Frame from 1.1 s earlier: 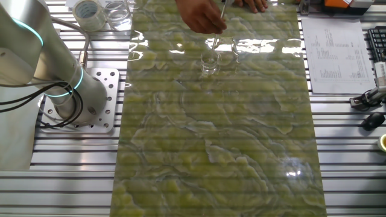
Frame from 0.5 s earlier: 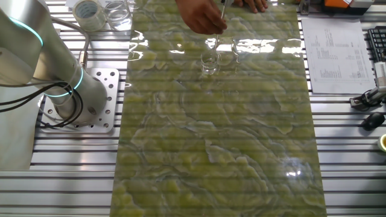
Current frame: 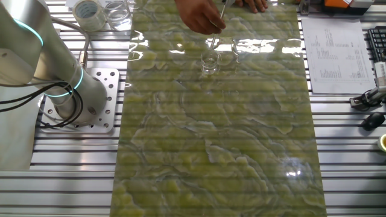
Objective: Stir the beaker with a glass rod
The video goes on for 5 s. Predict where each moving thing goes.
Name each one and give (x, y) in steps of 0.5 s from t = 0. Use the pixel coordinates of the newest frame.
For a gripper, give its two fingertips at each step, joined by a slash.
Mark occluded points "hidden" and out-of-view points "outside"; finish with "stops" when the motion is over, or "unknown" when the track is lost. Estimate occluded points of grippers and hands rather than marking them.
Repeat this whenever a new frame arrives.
robot gripper: (224, 3)/(229, 5) (223, 3)/(229, 6) (222, 4)/(228, 6) (221, 4)/(227, 6) (223, 3)/(229, 5) (223, 3)/(229, 5) (223, 3)/(229, 6) (223, 3)/(229, 5) (223, 3)/(229, 5) (222, 4)/(229, 7) (230, 8)/(237, 9)

